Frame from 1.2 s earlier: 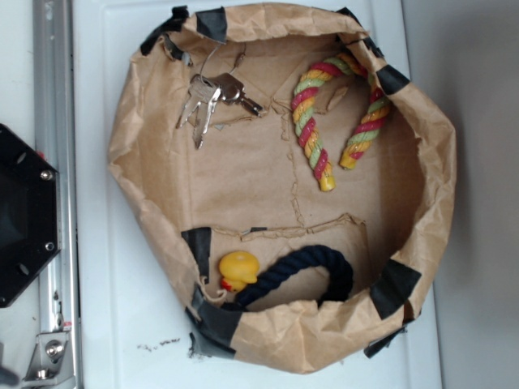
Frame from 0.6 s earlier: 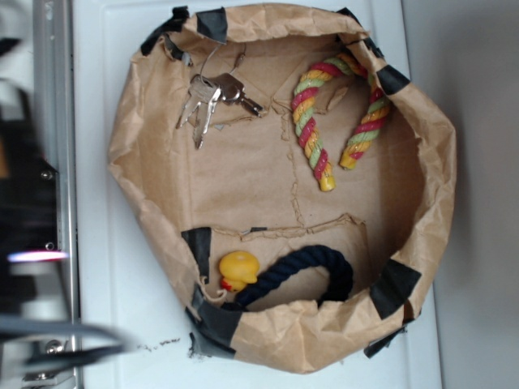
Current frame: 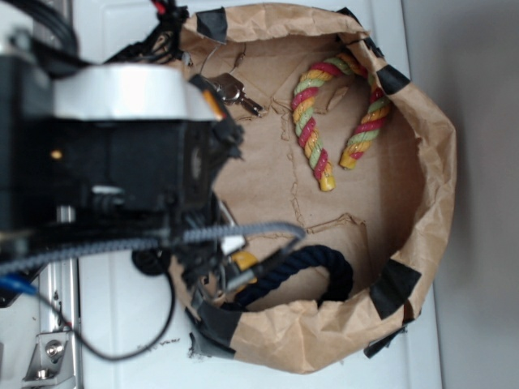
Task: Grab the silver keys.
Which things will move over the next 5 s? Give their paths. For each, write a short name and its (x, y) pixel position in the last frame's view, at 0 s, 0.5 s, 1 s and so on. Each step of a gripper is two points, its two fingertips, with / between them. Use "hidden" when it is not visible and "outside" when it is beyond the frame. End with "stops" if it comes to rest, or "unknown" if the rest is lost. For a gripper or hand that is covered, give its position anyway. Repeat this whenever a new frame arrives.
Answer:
black robot gripper: (191, 130)/(227, 223) (224, 133)/(274, 209) (231, 131)/(287, 201) (219, 102)/(276, 171) (209, 85)/(266, 155) (202, 76)/(257, 146) (191, 78)/(242, 140) (188, 81)/(234, 138) (189, 80)/(234, 136) (192, 78)/(235, 131) (197, 72)/(239, 123)

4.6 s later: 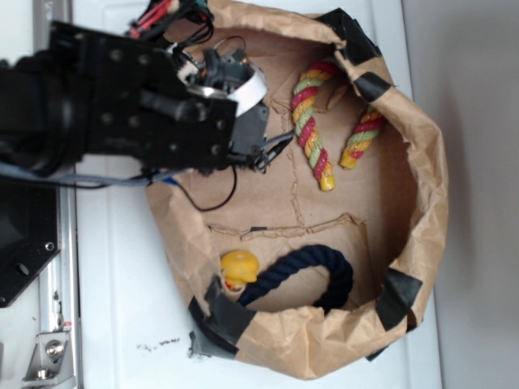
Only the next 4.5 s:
black robot gripper: (193, 77)/(235, 130) (198, 70)/(241, 122) (199, 69)/(239, 118) (198, 73)/(232, 117) (208, 76)/(237, 111) (220, 82)/(239, 107) (227, 88)/(239, 104) (223, 94)/(236, 116) (215, 105)/(231, 136) (226, 125)/(243, 152)

